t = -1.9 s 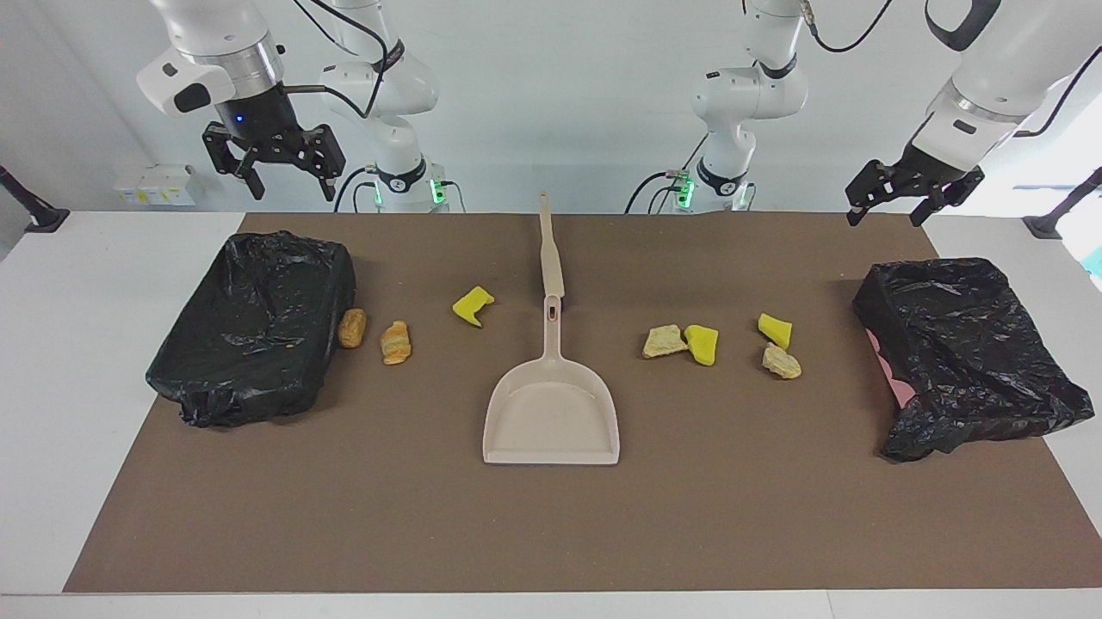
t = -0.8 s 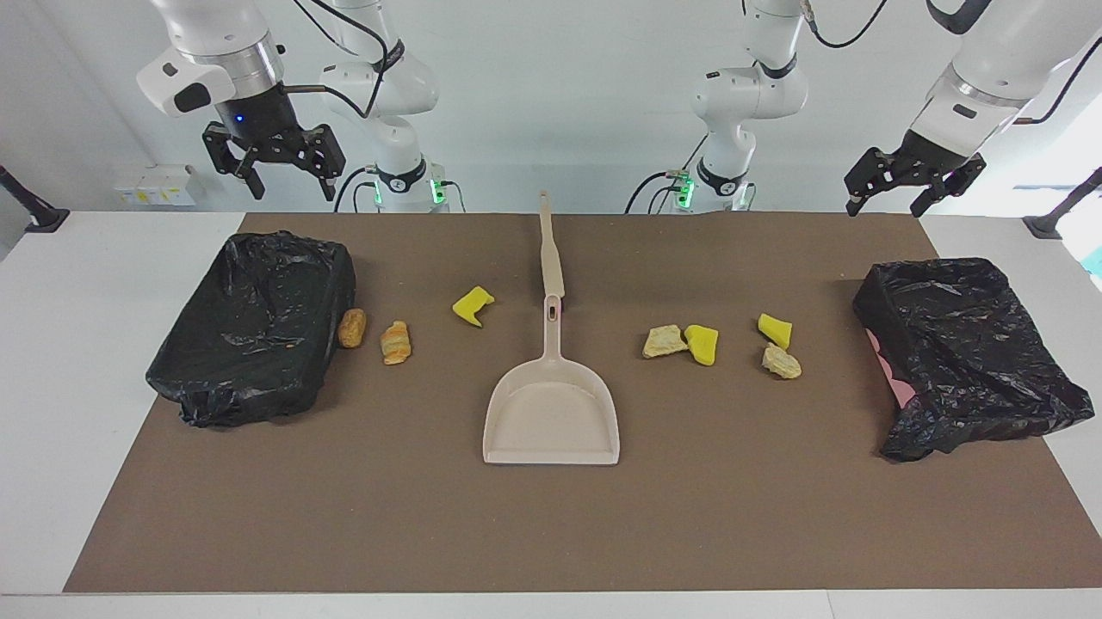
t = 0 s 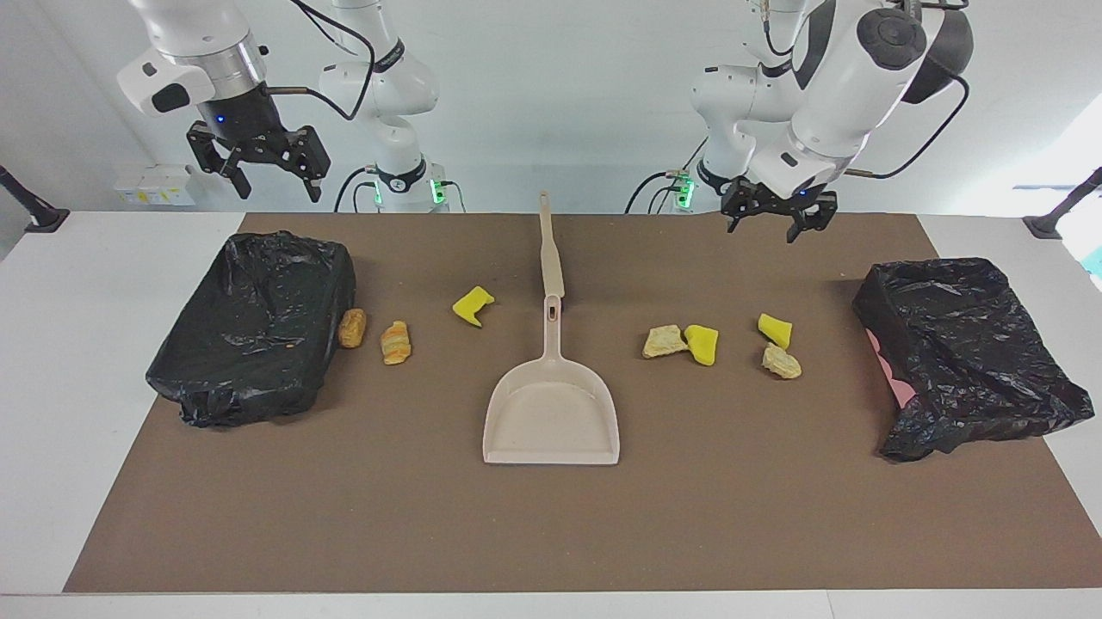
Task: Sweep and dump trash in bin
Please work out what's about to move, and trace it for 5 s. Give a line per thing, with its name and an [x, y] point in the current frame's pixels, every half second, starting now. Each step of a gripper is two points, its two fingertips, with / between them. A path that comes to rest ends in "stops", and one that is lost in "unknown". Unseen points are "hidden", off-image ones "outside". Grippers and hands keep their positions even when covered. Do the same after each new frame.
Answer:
beige hand brush with black bristles: [551, 254] [551, 254] [551, 254] [551, 254] [551, 254] [551, 254] hidden [628, 277] [693, 284] [757, 291] [814, 298]
pale bread wedge: [665, 342] [665, 342] [665, 342] [665, 342] [665, 342] [665, 342] [665, 342] [668, 344] [678, 349] [687, 354] [694, 358]
yellow sponge piece: [701, 344] [701, 344] [701, 344] [701, 344] [701, 344] [701, 344] [701, 344] [704, 344] [713, 345] [722, 347] [728, 347]
robot's left gripper: [733, 229]/[788, 238] [649, 227]/[699, 241] [578, 227]/[622, 238] [538, 228]/[578, 237] [526, 227]/[566, 233] [539, 235]/[556, 236] [570, 243]/[581, 243] [608, 255]/[619, 253] [661, 260]/[673, 258] [734, 259]/[746, 258] [792, 269]/[804, 267]
robot's right gripper: [249, 194]/[314, 198] [250, 194]/[315, 197] [252, 193]/[317, 196] [262, 194]/[326, 196] [362, 260]/[424, 257] [490, 317]/[544, 312] [528, 339]/[576, 333] [525, 336]/[570, 331] [539, 337]/[559, 334] [534, 333]/[551, 330] [492, 341]/[506, 332]

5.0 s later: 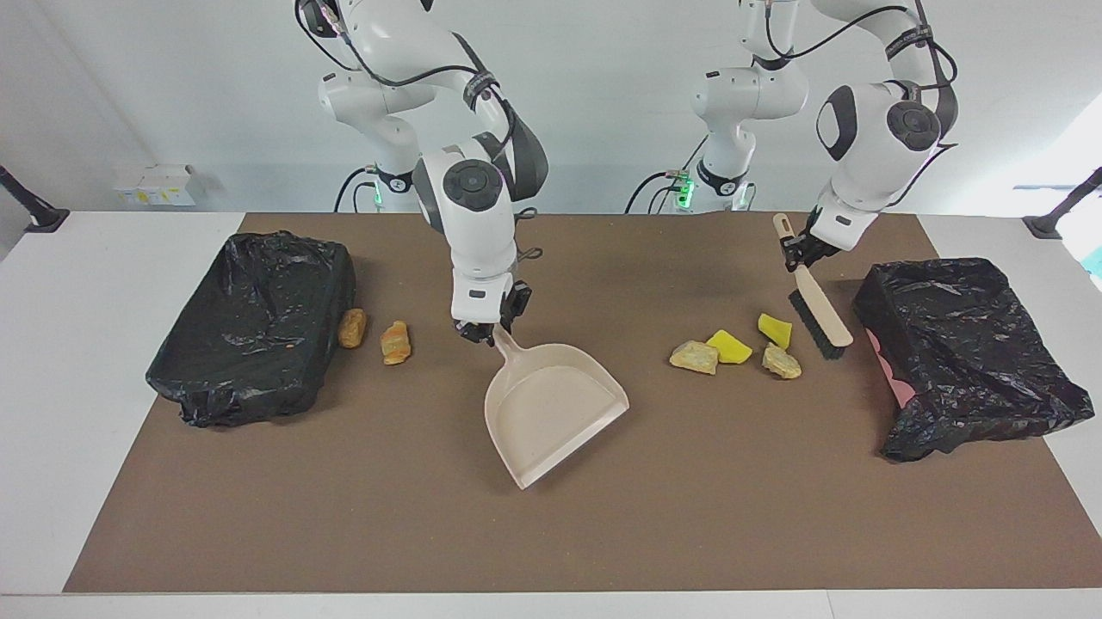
beige dustpan: [551, 402] [540, 382] [530, 373] stops
beige hand brush with black bristles: [814, 297] [801, 314] [768, 330] [727, 331] [694, 331] [654, 335] [569, 347] [553, 346] [575, 323] [593, 306] [582, 319]
pale bread wedge: [694, 358] [694, 358] [689, 356] [655, 349] [627, 346] [602, 345] [525, 350] stops
yellow sponge piece: [728, 347] [728, 347] [722, 347] [686, 343] [657, 340] [627, 343] [546, 360] [533, 361] [547, 345] [558, 334] [550, 344]
yellow sponge piece: [775, 328] [776, 329] [751, 337] [710, 338] [677, 339] [642, 344] [556, 360] [543, 360] [562, 340] [577, 326] [563, 328]
pale bread piece with orange crust: [782, 361] [780, 362] [756, 370] [713, 372] [679, 373] [643, 377] [559, 405] [550, 407] stops
robot's left gripper: [792, 269]/[803, 266] [779, 290]/[790, 287] [744, 306]/[755, 304] [709, 307]/[721, 306] [659, 305]/[670, 303] [604, 311]/[615, 309] [540, 320]/[551, 319] [523, 315]/[534, 313] [556, 293]/[567, 291] [570, 276]/[580, 273] [559, 289]/[570, 287]
robot's right gripper: [492, 341]/[507, 332] [469, 373]/[473, 358] [462, 382]/[462, 367] stops

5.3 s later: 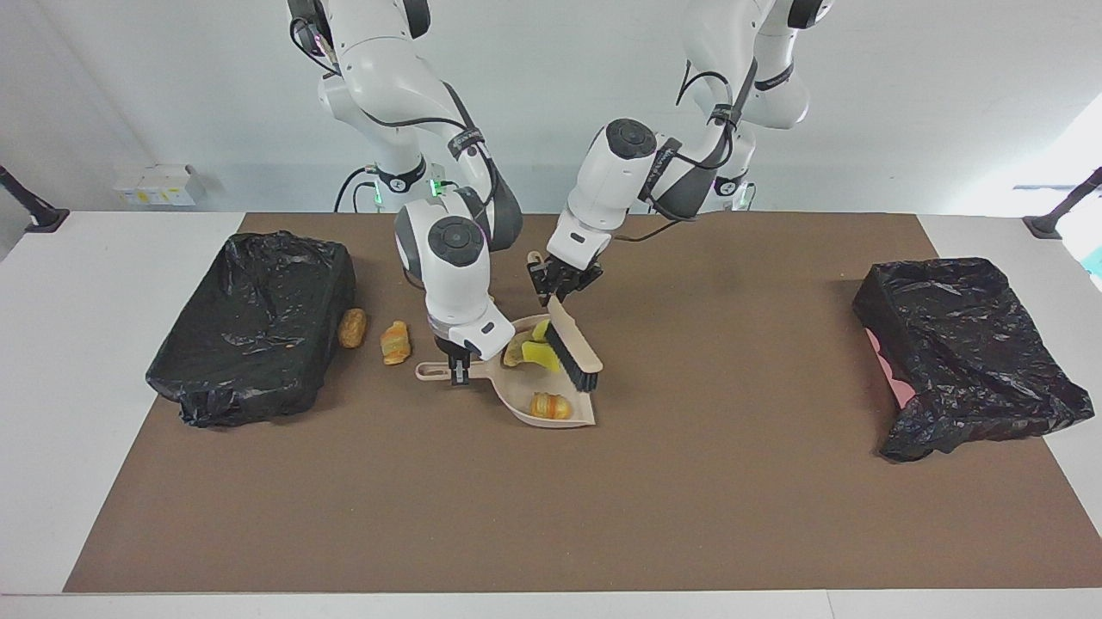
beige dustpan: [530, 370] [530, 370] [530, 370] [519, 375] [507, 382] [507, 381] [399, 313] [292, 268] [215, 260] [198, 270] [209, 265]
beige hand brush with black bristles: [568, 334] [581, 340] [594, 331] [604, 293] [613, 255] [616, 251] [608, 247] stops
pale bread wedge: [522, 349] [523, 346] [522, 346] [513, 351] [503, 356] [504, 355] [403, 286] [302, 242] [236, 236] [239, 256] [285, 267]
yellow sponge piece: [541, 356] [551, 362] [549, 363] [539, 369] [529, 377] [530, 376] [428, 313] [321, 273] [245, 270] [235, 290] [269, 302]
yellow sponge piece: [548, 332] [564, 337] [563, 339] [555, 346] [546, 354] [547, 354] [453, 289] [349, 250] [280, 252] [277, 277] [309, 285]
pale bread piece with orange crust: [549, 406] [549, 406] [549, 406] [537, 412] [524, 420] [524, 419] [416, 352] [309, 305] [236, 298] [236, 314] [294, 314]
robot's left gripper: [544, 304]/[556, 303] [551, 314]/[563, 312] [580, 289]/[592, 286] [599, 245]/[611, 244] [603, 221]/[614, 221] [601, 226]/[614, 225] [596, 239]/[635, 232] [618, 270]/[657, 260] [694, 298]/[739, 293] [764, 298]/[819, 302] [818, 275]/[877, 278]
robot's right gripper: [459, 383]/[459, 367] [459, 382]/[459, 367] [457, 383]/[457, 368] [442, 386]/[442, 370] [437, 385]/[437, 369] [425, 373]/[426, 358] [324, 311]/[329, 295] [203, 257]/[209, 242] [118, 239]/[126, 225] [123, 230]/[133, 216] [138, 215]/[146, 202]

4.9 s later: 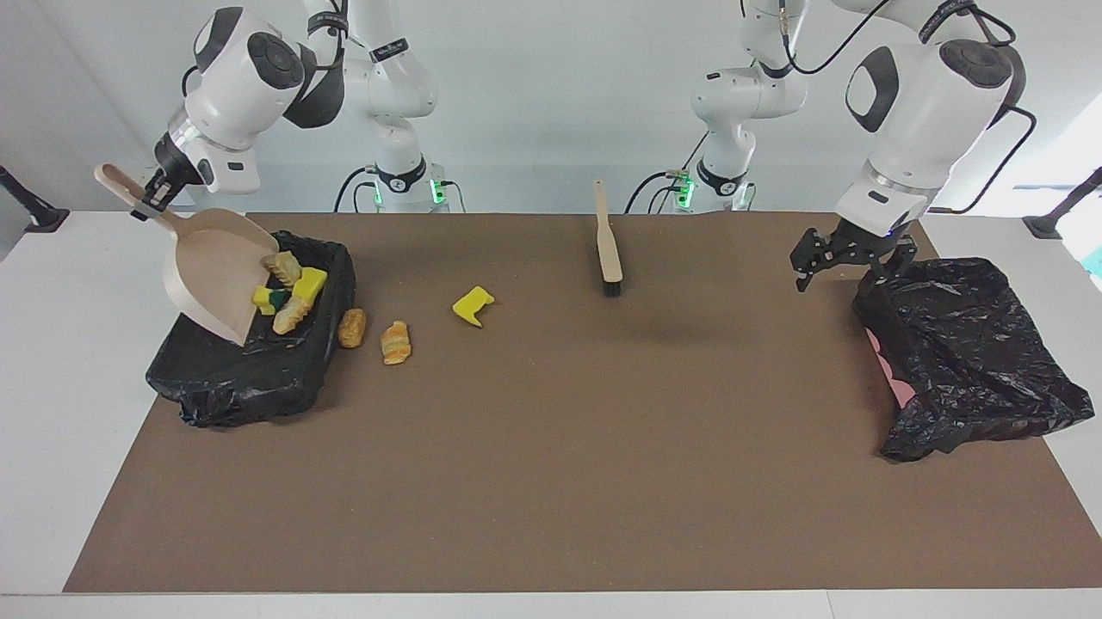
beige dustpan: [208, 265] [214, 263] [246, 248] [328, 279] [418, 316] [484, 344] [532, 380] [536, 380] [585, 370] [599, 370] [612, 371]
robot's left gripper: [811, 281]/[869, 284] [828, 259]/[888, 260] [850, 247]/[910, 247] [850, 229]/[911, 229] [844, 221]/[904, 221] [834, 210]/[893, 214] [832, 205]/[892, 210] [830, 205]/[890, 210] [818, 206]/[878, 213] [804, 223]/[865, 230] [794, 258]/[854, 266]
robot's right gripper: [138, 215]/[147, 202] [160, 204]/[165, 190] [196, 209]/[204, 196] [268, 235]/[280, 224] [386, 272]/[401, 263] [471, 279]/[489, 275] [512, 308]/[529, 306] [520, 313]/[536, 310] [566, 300]/[582, 297] [598, 302]/[614, 301] [606, 306]/[624, 305]

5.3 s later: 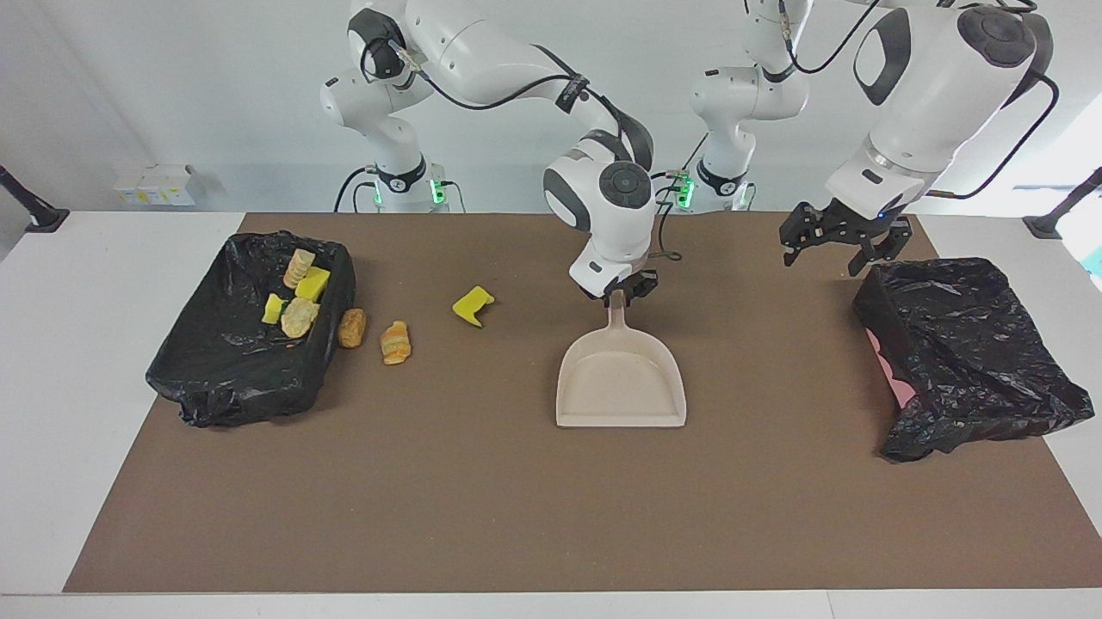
beige dustpan: [620, 371] [620, 371] [620, 371] [620, 371] [625, 376] [649, 395] [669, 408] [676, 376] [656, 330] [632, 304] [598, 309]
beige hand brush with black bristles: hidden hidden [608, 246] [608, 246] [602, 242] [573, 223] [551, 215] [510, 225] [465, 245] [438, 260] [389, 286]
robot's left gripper: [782, 281]/[841, 290] [739, 323]/[795, 332] [638, 318]/[687, 325] [598, 296]/[643, 302] [607, 299]/[630, 301] [630, 312]/[645, 313] [694, 324]/[710, 329] [739, 314]/[752, 326] [751, 298]/[756, 312] [686, 276]/[690, 288] [652, 277]/[658, 287]
robot's right gripper: [608, 285]/[631, 284] [601, 200]/[620, 198] [592, 203]/[609, 201] [594, 203]/[611, 200] [599, 200]/[610, 198] [575, 178]/[586, 177] [530, 164]/[542, 165] [500, 174]/[511, 177] [470, 179]/[481, 183] [422, 211]/[434, 215] [375, 233]/[387, 237]

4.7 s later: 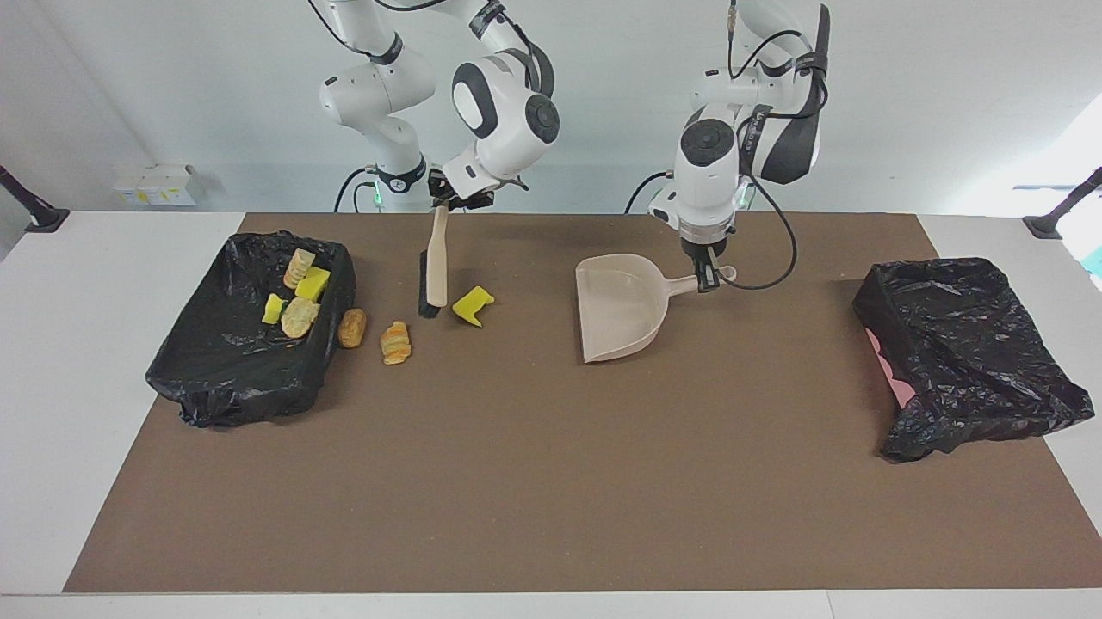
beige dustpan: [630, 304] [583, 311] stops
beige hand brush with black bristles: [436, 261] [365, 298] [352, 306] [385, 304] [438, 288] [393, 302] [377, 308] [414, 305] [440, 312] [480, 308] [513, 299]
small brown bread roll: [351, 327] hidden [351, 327] [360, 325] [397, 323] [387, 325] [396, 324] [433, 317] [461, 313] [495, 309] [522, 306]
orange striped croissant piece: [396, 342] [396, 342] [396, 342] [399, 342] [444, 340] [444, 337] [444, 337] [456, 340] [474, 345] [495, 342] [511, 339]
yellow L-shaped sponge piece: [472, 306] [472, 306] [472, 306] [472, 306] [472, 306] [472, 306] [472, 306] [478, 305] [488, 304] [510, 294] [529, 285]
robot's left gripper: [665, 275]/[671, 287] [648, 276]/[653, 286] stops
robot's right gripper: [399, 220]/[410, 225] [371, 239]/[383, 244] [358, 249]/[370, 254] [383, 248]/[395, 251] [436, 230]/[448, 232] [387, 241]/[400, 244] [375, 250]/[388, 252] [411, 248]/[424, 248] [444, 264]/[457, 264] [495, 251]/[507, 249] [475, 260]/[488, 258]

